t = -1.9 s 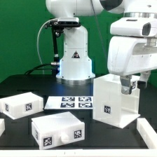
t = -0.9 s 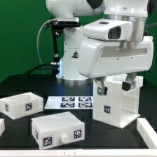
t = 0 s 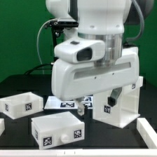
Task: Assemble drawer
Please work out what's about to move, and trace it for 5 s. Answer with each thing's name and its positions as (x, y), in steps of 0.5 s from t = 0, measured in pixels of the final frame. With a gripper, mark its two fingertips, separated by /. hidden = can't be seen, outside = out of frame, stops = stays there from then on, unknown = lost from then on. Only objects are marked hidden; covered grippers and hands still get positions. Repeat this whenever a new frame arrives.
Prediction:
white drawer with round knob: (58, 130) (58, 130) (58, 130) (58, 130) (58, 130) (58, 129) (52, 128) (39, 125) (33, 124) stops
gripper: (86, 113)/(110, 106) (69, 120)/(95, 112) (51, 129)/(79, 123) (50, 138)/(79, 131) (52, 143)/(79, 136) (61, 141)/(71, 138) (62, 140)/(69, 139) (36, 133)/(43, 131) (36, 133)/(43, 132) (28, 125)/(53, 119) (48, 103)/(74, 99)

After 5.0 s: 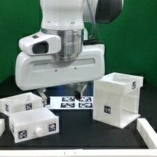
tall white drawer housing: (117, 99) (117, 99) (117, 99) (117, 99) (117, 99) (117, 99) (117, 99) (117, 100) (116, 101) (112, 103) (108, 105)
gripper: (48, 103)/(74, 99) (55, 94)/(81, 89) (69, 79)/(92, 74) (90, 74)/(108, 70) (90, 77)/(108, 73) (96, 87)/(114, 81) (100, 91)/(117, 86) (105, 90)/(112, 88) (103, 88)/(104, 88) (94, 86)/(95, 85) (87, 86)/(89, 86)

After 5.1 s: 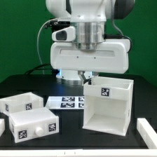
tall white drawer housing: (108, 105) (111, 110) (114, 115) (117, 119) (131, 121) stops
gripper: (88, 87)/(89, 87) (84, 88)/(85, 88) (90, 89)/(90, 89) (108, 94)/(108, 94) (118, 95)/(119, 96) (117, 95)/(120, 97) (97, 75)/(105, 77) (66, 87)/(85, 86) (45, 95)/(72, 92) (26, 105)/(56, 102) (26, 106)/(56, 102)

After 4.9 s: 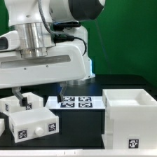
gripper: (27, 105)/(57, 102) (18, 114)/(49, 109) (22, 114)/(53, 109) (20, 119)/(51, 114) (28, 118)/(57, 113) (24, 123)/(53, 118) (24, 122)/(52, 118) (26, 119)/(54, 117) (23, 126)/(52, 123) (23, 133)/(51, 130) (23, 137)/(51, 133)

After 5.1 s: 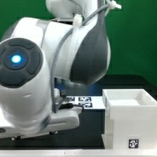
white drawer with round knob: (33, 123) (33, 122) (33, 121) (33, 121) (33, 121) (32, 120) (32, 119) (29, 107) (26, 108) (26, 114) (14, 121)
gripper: (21, 136)/(48, 133) (13, 133)/(41, 130) (13, 130)/(40, 128) (15, 133)/(42, 132) (18, 128)/(44, 127) (27, 128)/(34, 128) (28, 127)/(34, 126) (23, 100)/(31, 99) (22, 101)/(30, 101) (18, 100)/(26, 101) (7, 100)/(15, 101)

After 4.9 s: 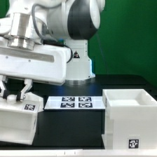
white drawer with round knob: (12, 120) (19, 124) (29, 129) (34, 132) (36, 132) (36, 132) (36, 132) (36, 132) (36, 132) (36, 129) (36, 131)
gripper: (8, 99)/(16, 100) (17, 102)/(25, 104) (31, 108)/(38, 109) (20, 107)/(48, 111) (14, 105)/(48, 106) (23, 107)/(57, 104) (8, 123)/(45, 119) (6, 130)/(43, 127) (3, 137)/(36, 135) (11, 135)/(41, 132) (7, 125)/(35, 122)

